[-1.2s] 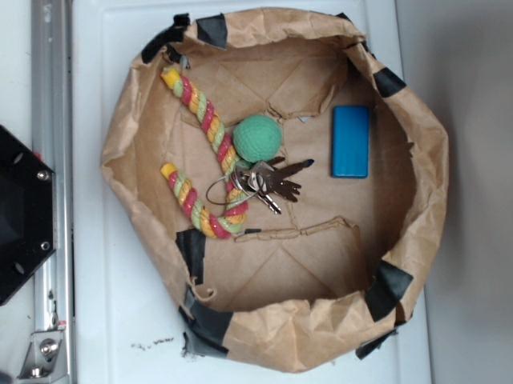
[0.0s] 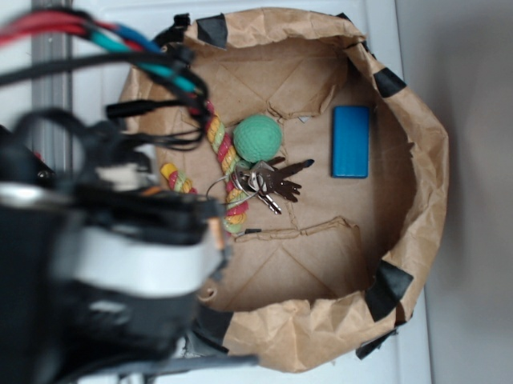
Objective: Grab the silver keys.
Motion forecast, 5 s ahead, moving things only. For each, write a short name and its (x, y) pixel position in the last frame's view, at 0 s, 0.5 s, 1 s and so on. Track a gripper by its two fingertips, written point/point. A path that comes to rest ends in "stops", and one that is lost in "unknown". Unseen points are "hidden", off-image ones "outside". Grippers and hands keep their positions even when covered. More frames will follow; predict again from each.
black robot gripper: (104, 308)/(116, 212) (173, 265)/(180, 174) (242, 221)/(244, 135) (267, 202)/(267, 122) (260, 197)/(264, 125) (251, 196)/(264, 133) (253, 208)/(266, 149) (254, 202)/(264, 158) (256, 192)/(260, 168) (256, 186)/(258, 174) (250, 181)/(253, 168)

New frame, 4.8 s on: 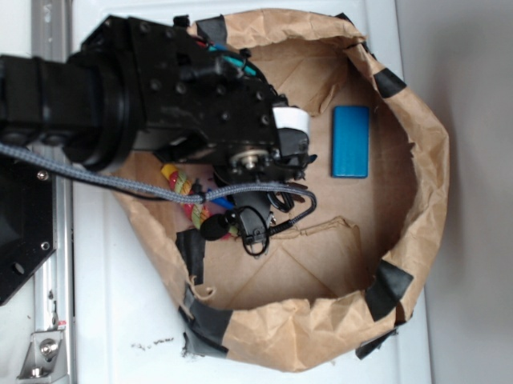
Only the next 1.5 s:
black robot gripper: (256, 186)/(258, 174) (241, 168)/(244, 155) (225, 126)/(226, 113) (223, 163)/(224, 150)

